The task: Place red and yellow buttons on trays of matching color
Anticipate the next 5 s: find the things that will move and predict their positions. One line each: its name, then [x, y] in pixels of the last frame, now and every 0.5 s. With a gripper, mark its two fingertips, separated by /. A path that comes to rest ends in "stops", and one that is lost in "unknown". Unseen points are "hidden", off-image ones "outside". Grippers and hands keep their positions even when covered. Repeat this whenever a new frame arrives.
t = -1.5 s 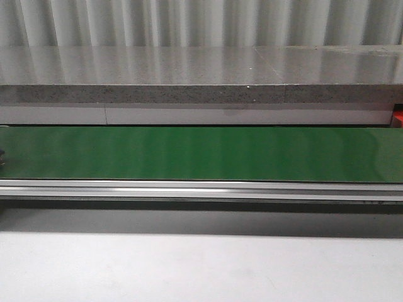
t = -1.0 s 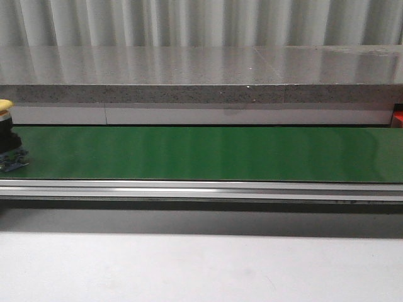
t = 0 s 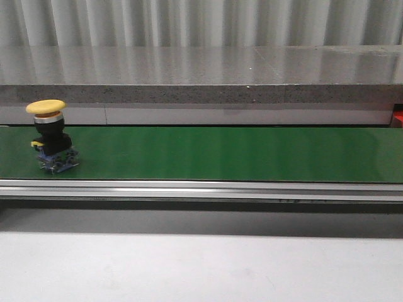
yellow mushroom push button: [52, 136] [79, 136] [107, 136] [134, 137] [160, 137] [184, 137] [218, 137] [256, 138] [281, 138] [315, 132] [375, 97]
red mushroom push button: hidden hidden hidden hidden hidden [2, 142] [17, 138] [41, 133] [65, 133] [90, 133] [112, 133]
robot's right gripper: outside outside outside outside outside outside outside outside [342, 86]/[385, 82] [285, 147]/[316, 142] [321, 109]/[345, 108]

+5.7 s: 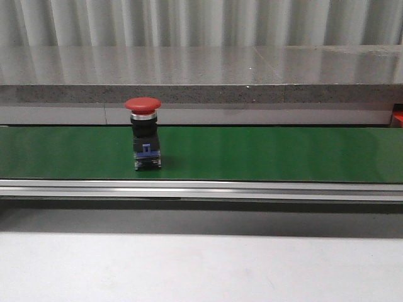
red mushroom push button: [145, 133] [168, 133] [193, 134] [217, 134] [243, 134] [269, 134] [299, 129] [349, 103] [398, 77] hidden hidden
robot's right gripper: outside outside outside outside outside [348, 50]/[402, 55] [295, 125]/[344, 125] [298, 149]/[321, 147] [391, 78]/outside outside outside

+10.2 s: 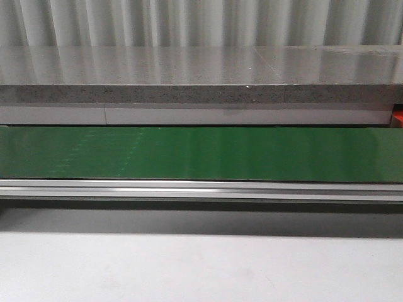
yellow mushroom push button: hidden hidden hidden hidden hidden hidden hidden [5, 132] [19, 130] [44, 130] [69, 130]

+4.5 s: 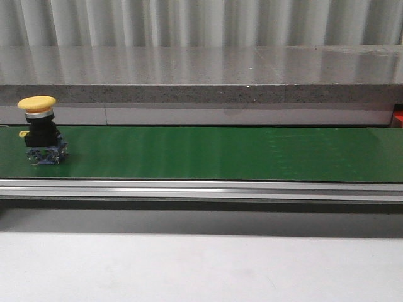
yellow mushroom push button: [42, 130] [67, 130] [92, 130] [116, 131] [141, 131] [166, 131] [191, 131] [218, 131] [243, 131] [268, 131] [293, 131]
red mushroom push button: hidden hidden hidden hidden hidden hidden [1, 135] [7, 128] [23, 125] [43, 125] [66, 125]
robot's right gripper: outside outside outside outside outside outside outside outside outside outside [323, 55]/[374, 61]

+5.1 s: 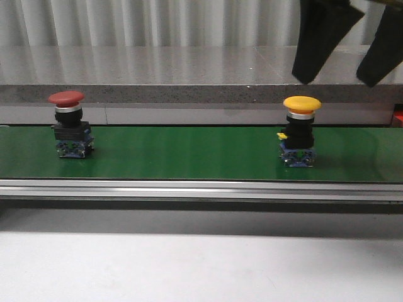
yellow mushroom push button: [299, 131] [326, 131] [348, 109] hidden hidden hidden hidden hidden hidden hidden hidden
red mushroom push button: [71, 125] [95, 125] [120, 125] [144, 125] [168, 125] [192, 125] [216, 125] [239, 125] [263, 125] [288, 126] [303, 126]
robot's right gripper: [308, 74]/[358, 80] [291, 140]/[335, 142] [305, 136]/[331, 137] outside outside outside outside outside outside outside [330, 62]/[386, 68]

